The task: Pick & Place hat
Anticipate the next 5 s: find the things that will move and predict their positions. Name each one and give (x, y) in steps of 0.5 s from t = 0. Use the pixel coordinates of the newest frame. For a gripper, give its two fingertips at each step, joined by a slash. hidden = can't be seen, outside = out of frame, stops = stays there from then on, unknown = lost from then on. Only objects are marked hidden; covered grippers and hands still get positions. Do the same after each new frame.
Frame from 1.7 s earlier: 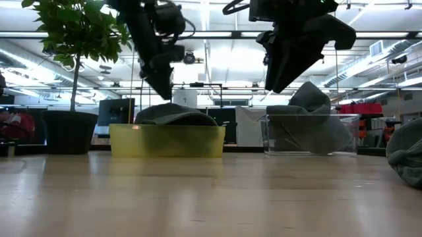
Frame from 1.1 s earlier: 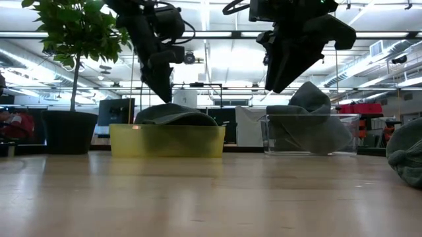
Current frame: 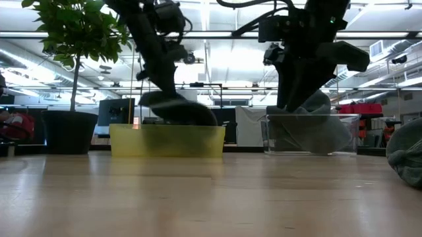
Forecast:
dark grey cap: (178, 121) (175, 125) (172, 129) (172, 130) (175, 128) (175, 129) (170, 133) (167, 133) stops
robot's left gripper: (175, 97)/(175, 97) (170, 83)/(170, 83) (169, 101)/(169, 101) (168, 109)/(174, 110) (180, 94)/(186, 96) (200, 105)/(200, 105) (194, 125)/(194, 125) (196, 117)/(196, 117) (200, 66)/(200, 66) (193, 68)/(197, 68) (187, 66)/(190, 67)
robot's right gripper: (288, 111)/(279, 107) (287, 110)/(278, 107) (286, 110)/(277, 106) (283, 109)/(274, 105) (281, 109)/(273, 105) (273, 105)/(265, 101) (273, 105)/(265, 101) (279, 106)/(270, 103) (358, 60)/(336, 68) outside outside

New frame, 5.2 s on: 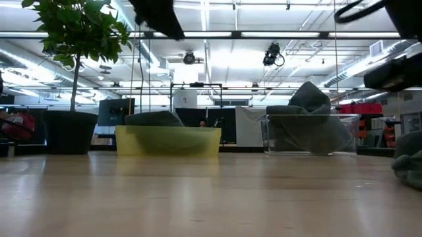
grey-green cap: (412, 160) (288, 71) (202, 54) (186, 101) (177, 123) (173, 124) (173, 124) (175, 124) stops
robot's left gripper: (181, 42)/(184, 41) (165, 5)/(167, 2) outside outside outside outside (149, 5)/(151, 1) (149, 5)/(151, 1) (139, 6)/(141, 3) (106, 34)/(108, 32) (116, 29)/(112, 24)
robot's right gripper: outside (302, 31)/(301, 31) (206, 31)/(206, 31) (190, 87)/(190, 87) (174, 111)/(174, 111) (171, 102)/(170, 98) (183, 105)/(183, 105) (184, 122)/(184, 122) (206, 59)/(206, 59) (275, 39)/(275, 39) (311, 51)/(311, 51)

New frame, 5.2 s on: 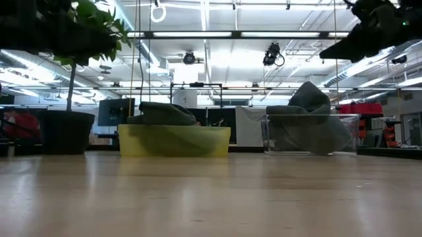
robot's right gripper: (320, 55)/(320, 55) (326, 57)/(326, 57) (324, 63)/(324, 63) stops

